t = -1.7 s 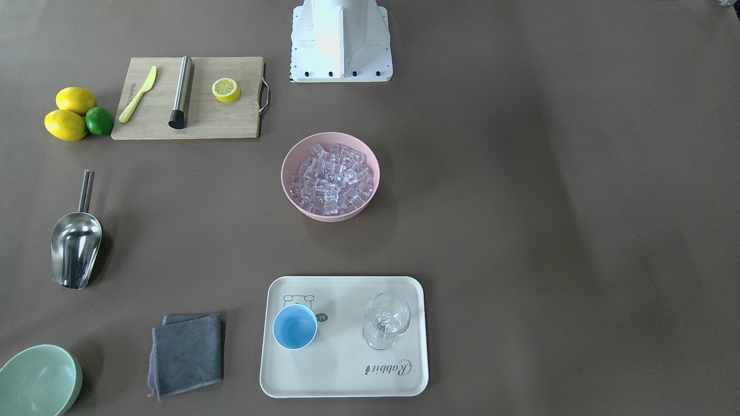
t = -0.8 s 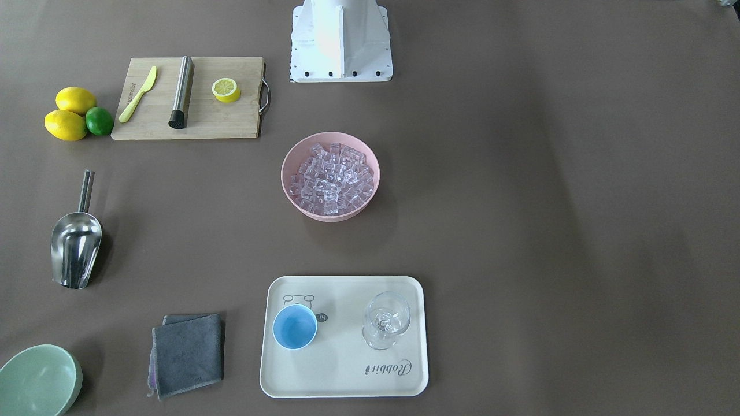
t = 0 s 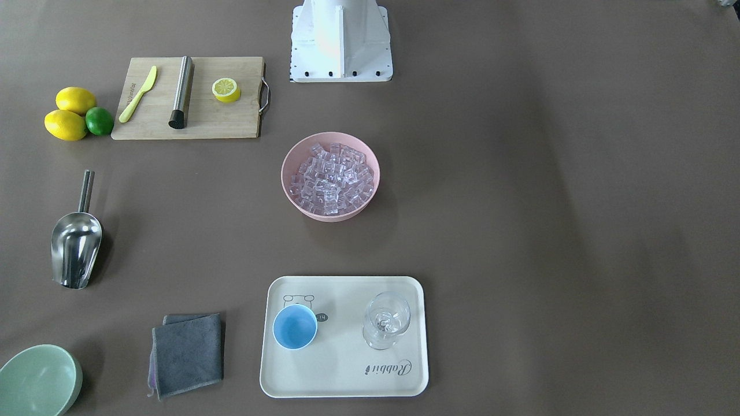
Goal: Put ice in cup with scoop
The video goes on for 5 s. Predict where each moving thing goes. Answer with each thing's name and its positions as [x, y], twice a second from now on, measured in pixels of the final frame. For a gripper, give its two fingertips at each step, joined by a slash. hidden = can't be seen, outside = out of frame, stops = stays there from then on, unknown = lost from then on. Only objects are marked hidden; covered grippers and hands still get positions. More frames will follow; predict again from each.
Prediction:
metal scoop: [76, 238] [76, 238] [76, 238] [76, 238] [76, 236] [76, 229] [76, 221] [94, 215] [154, 181] [166, 148] [192, 133]
robot's left gripper: outside [728, 178]/[688, 180] [671, 197]/[627, 190] [596, 194]/[554, 176] [538, 189]/[499, 162] [506, 184]/[473, 152] [460, 178]/[434, 143] [425, 181]/[403, 148] [417, 198]/[400, 166] [394, 203]/[382, 171] [383, 198]/[372, 166]
robot's right gripper: outside [34, 197]/outside [92, 188]/[52, 185] [107, 188]/[66, 186] [105, 192]/[67, 191] [100, 192]/[84, 192] [97, 176]/[87, 176] [114, 170]/[103, 173] [123, 166]/[115, 174] [103, 139]/[98, 149] [114, 122]/[111, 132]

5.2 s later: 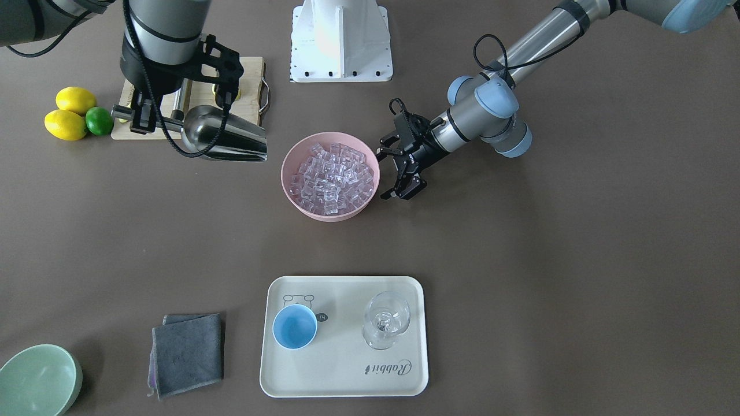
metal scoop: [208, 131] [230, 140] [251, 149] [265, 157] [278, 164] [293, 170] [299, 174] [290, 178] [281, 181] [289, 181] [293, 174]
robot's right gripper: [136, 122]/[135, 132] [172, 125]/[172, 135] [190, 134]/[189, 144] [207, 142]/[206, 153] [225, 147]/[224, 157] [246, 152]/[245, 161] [253, 165]/[252, 174] [239, 171]/[236, 179] [233, 168]/[230, 176] [244, 172]/[240, 179] [240, 167]/[237, 174]

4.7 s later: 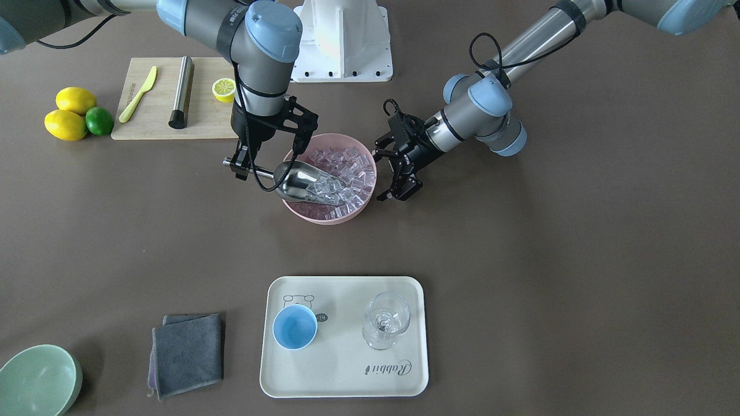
metal scoop: [295, 181] [292, 170] [289, 159] [293, 158] [296, 156] [288, 171] [265, 206] [242, 241] [250, 264] [254, 268] [260, 278]
clear ice cubes: [325, 188] [321, 175] [317, 164] [312, 161] [307, 158] [294, 172] [271, 206] [249, 241] [257, 268] [261, 274] [271, 291]
robot's right gripper: [245, 171]/[242, 179] [237, 164]/[233, 171] [241, 149]/[237, 156] [261, 148]/[257, 155] [266, 148]/[261, 155] [240, 156]/[233, 164] [217, 177]/[207, 184] [226, 192]/[215, 197] [232, 201]/[221, 206] [229, 210]/[218, 216] [227, 212]/[216, 218]

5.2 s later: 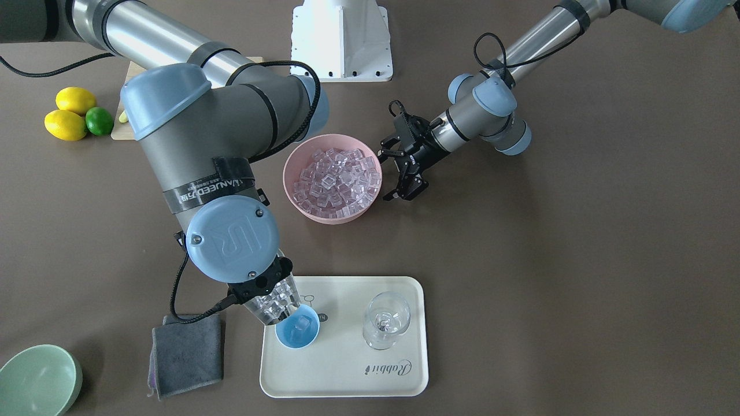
metal scoop: [264, 285] [265, 288] [270, 286] [224, 279] [171, 272] [103, 232] [36, 185] [21, 203] [13, 231] [23, 236] [28, 237]
clear ice cubes: [277, 303] [281, 309] [298, 325] stops
robot's left gripper: [384, 201]/[372, 169] [384, 201]/[372, 169] [398, 198]/[383, 166] [458, 179]/[434, 150] [515, 184]/[484, 159] [582, 197]/[543, 176] [724, 176]/[675, 171] outside outside outside outside
robot's right gripper: [227, 211]/[216, 217] [227, 213]/[216, 219] [230, 211]/[219, 217] [228, 210]/[217, 217] [166, 203]/[152, 209] [85, 152]/[71, 156] [47, 120]/[34, 122] [30, 143]/[18, 145] [37, 180]/[27, 180] [48, 190]/[38, 190] [59, 190]/[49, 190]

